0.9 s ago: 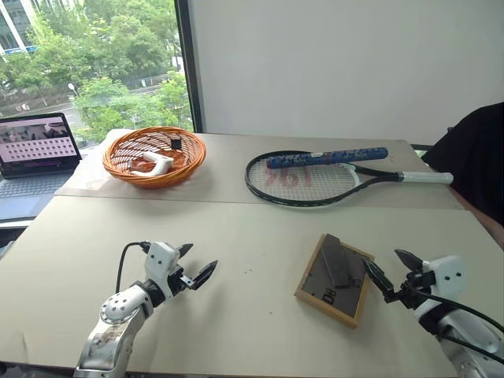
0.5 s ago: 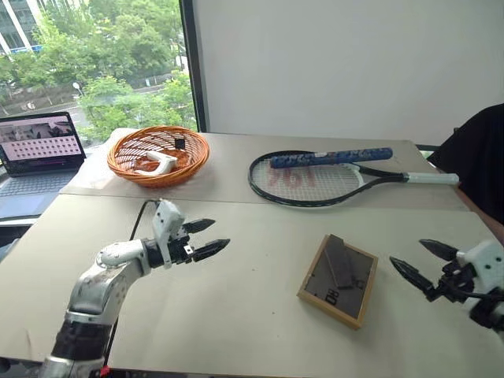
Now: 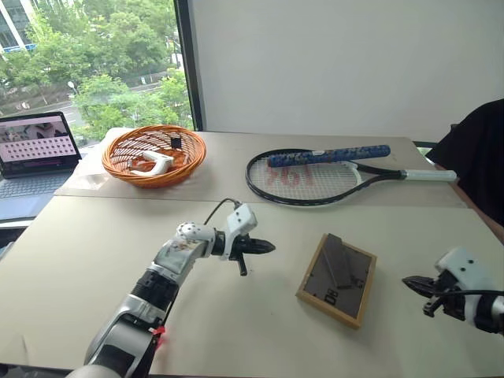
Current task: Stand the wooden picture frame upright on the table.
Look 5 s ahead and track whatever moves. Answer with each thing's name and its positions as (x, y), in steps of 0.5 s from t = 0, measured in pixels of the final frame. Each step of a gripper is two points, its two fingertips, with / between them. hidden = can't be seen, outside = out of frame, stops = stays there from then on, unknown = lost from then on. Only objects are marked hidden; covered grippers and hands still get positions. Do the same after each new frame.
wooden picture frame: (337, 280) (309, 272) (285, 270) (275, 272) (268, 273) (267, 273) (267, 273) (264, 266) (259, 251) (256, 243) (254, 248)
left gripper: (275, 246)/(276, 249) (269, 272)/(269, 274) (243, 273)/(245, 277) (215, 258)/(223, 266) (207, 253)/(220, 264) (231, 267)/(241, 272) (256, 282)/(262, 279) (262, 283)/(267, 278) (253, 270)/(258, 269) (247, 263)/(251, 264) (244, 265)/(248, 264)
right gripper: (402, 279)/(402, 280) (346, 268)/(345, 270) (315, 260)/(314, 262) (314, 250)/(311, 253) (308, 248)/(305, 251) (303, 261)/(301, 264) (297, 274)/(296, 277) (290, 271)/(289, 276) (282, 251)/(278, 260) (272, 235)/(265, 251) (269, 227)/(261, 256)

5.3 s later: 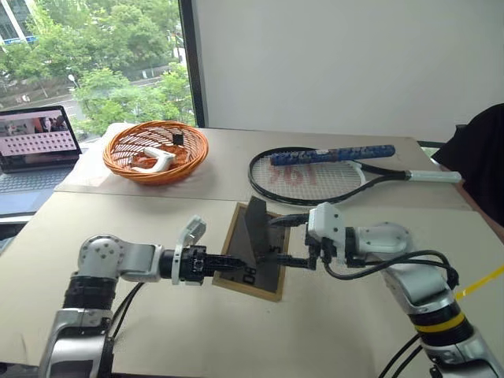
wooden picture frame: (253, 250) (241, 246) (241, 241) (248, 240) (247, 241) (242, 239) (236, 236) (236, 242) (239, 214) (246, 199) (254, 206)
left gripper: (243, 265)/(246, 264) (231, 263)/(234, 262) (230, 259)/(233, 260) (237, 259)/(240, 259) (236, 258)/(239, 258) (230, 254)/(233, 252) (224, 251)/(227, 246) (223, 257)/(227, 252) (197, 248)/(201, 246) (179, 244)/(185, 247) (178, 249)/(186, 260)
right gripper: (268, 222)/(258, 259) (286, 217)/(278, 243) (277, 226)/(269, 245) (258, 236)/(248, 256) (258, 230)/(249, 253) (273, 216)/(265, 242) (287, 201)/(281, 231) (264, 211)/(260, 230) (259, 208)/(259, 218) (260, 210)/(260, 217) (265, 225)/(261, 229)

